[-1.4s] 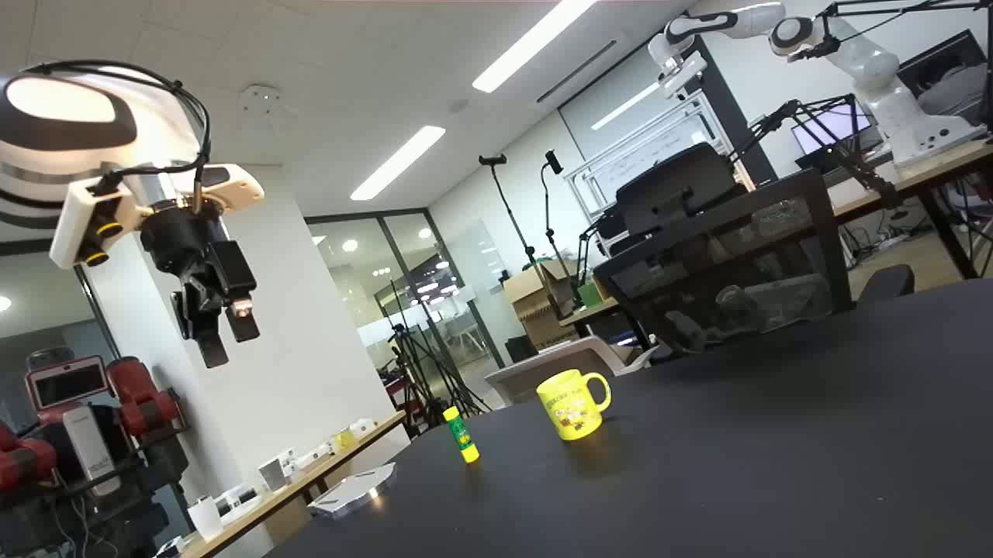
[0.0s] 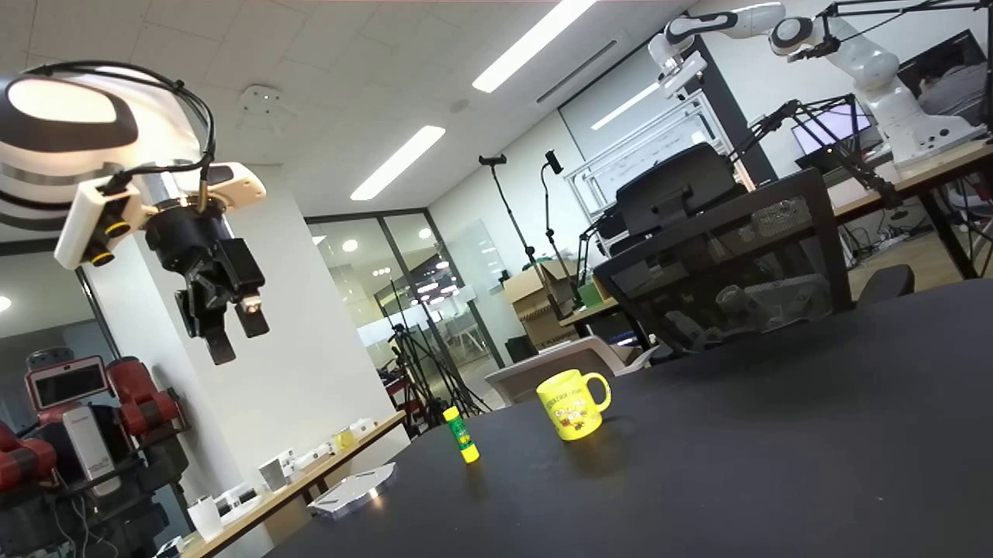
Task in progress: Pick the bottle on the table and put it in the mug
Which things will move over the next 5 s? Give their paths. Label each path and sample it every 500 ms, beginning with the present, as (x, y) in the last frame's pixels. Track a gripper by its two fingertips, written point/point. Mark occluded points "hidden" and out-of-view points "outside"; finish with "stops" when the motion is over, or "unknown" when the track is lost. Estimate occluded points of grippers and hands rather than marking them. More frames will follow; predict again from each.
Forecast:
green and yellow glue stick bottle: (461, 436) (461, 436) (461, 436) (461, 436) (461, 436) (461, 436) (461, 436) (461, 436) (461, 436) (459, 417) (475, 372)
black two-finger gripper: (223, 361)/(258, 333) (298, 349)/(349, 315) (368, 353)/(420, 320) (368, 372)/(418, 342) (372, 372)/(421, 341) (389, 383)/(435, 355) (408, 395)/(449, 371) (422, 408)/(458, 388) (434, 421)/(465, 407) (439, 402)/(459, 392) (455, 356)/(471, 348)

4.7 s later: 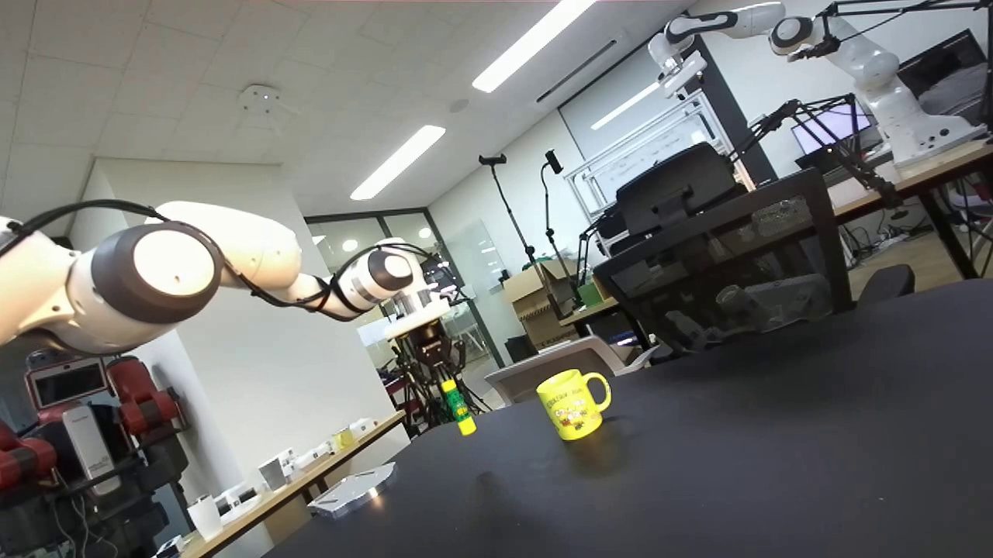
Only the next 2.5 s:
green and yellow glue stick bottle: (458, 408) (490, 341) (537, 329) (541, 355) (543, 371) (546, 383)
black two-finger gripper: (441, 391)/(456, 383) (468, 325)/(484, 318) (515, 312)/(531, 304) (520, 337)/(536, 328) (522, 353)/(539, 345) (524, 364)/(541, 357)

